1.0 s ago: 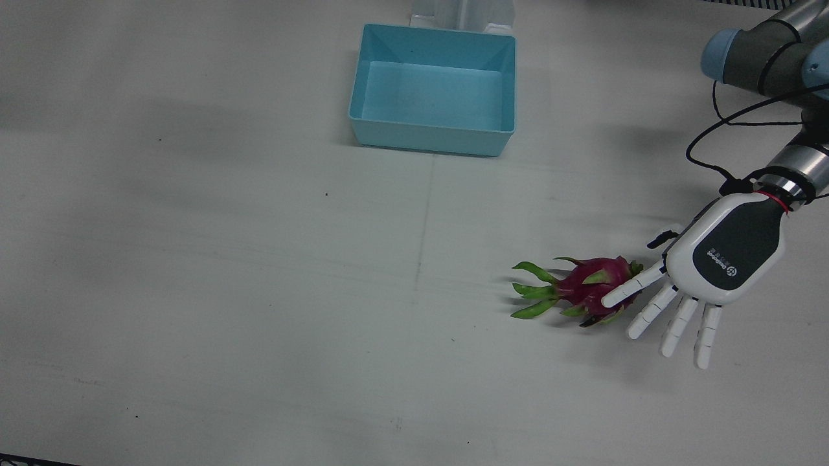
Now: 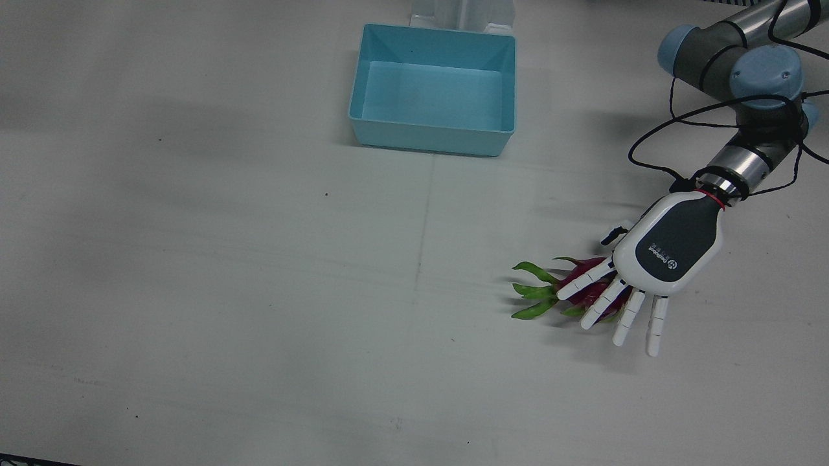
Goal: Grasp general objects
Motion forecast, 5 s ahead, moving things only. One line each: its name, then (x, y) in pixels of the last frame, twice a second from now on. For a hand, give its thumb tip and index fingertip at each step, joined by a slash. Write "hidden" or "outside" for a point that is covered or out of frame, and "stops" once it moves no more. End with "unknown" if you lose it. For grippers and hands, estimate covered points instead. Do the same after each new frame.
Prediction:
pink dragon fruit: (588, 289) (590, 279) (592, 271) (595, 265) (561, 224) (495, 150) (429, 76) (404, 25) (398, 15) (401, 38) (403, 54)
five-fingered robot hand: (604, 243)/(561, 296) (610, 247)/(564, 304) (615, 248)/(567, 306) (617, 244)/(570, 295) (585, 201)/(537, 251) (523, 123)/(473, 177) (461, 46)/(408, 104) (434, 7)/(384, 48) (431, 0)/(378, 36) (443, 2)/(359, 55) (452, 4)/(346, 70)

